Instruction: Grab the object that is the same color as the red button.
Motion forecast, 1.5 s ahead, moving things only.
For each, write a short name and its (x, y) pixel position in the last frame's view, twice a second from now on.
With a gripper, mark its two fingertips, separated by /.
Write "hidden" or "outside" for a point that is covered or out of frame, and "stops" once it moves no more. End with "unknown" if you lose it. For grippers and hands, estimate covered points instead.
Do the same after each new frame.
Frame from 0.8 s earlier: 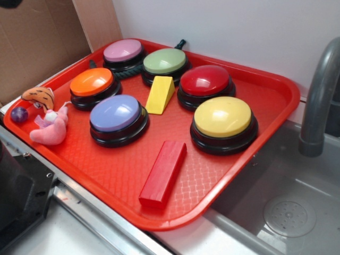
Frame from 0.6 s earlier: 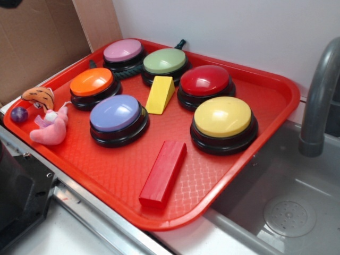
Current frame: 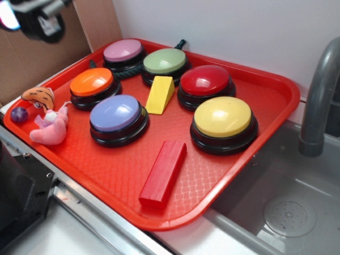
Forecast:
robot's right gripper: (18, 26)/(49, 33) (85, 104)/(129, 109) (125, 149)/(172, 155) (150, 175)/(196, 180)

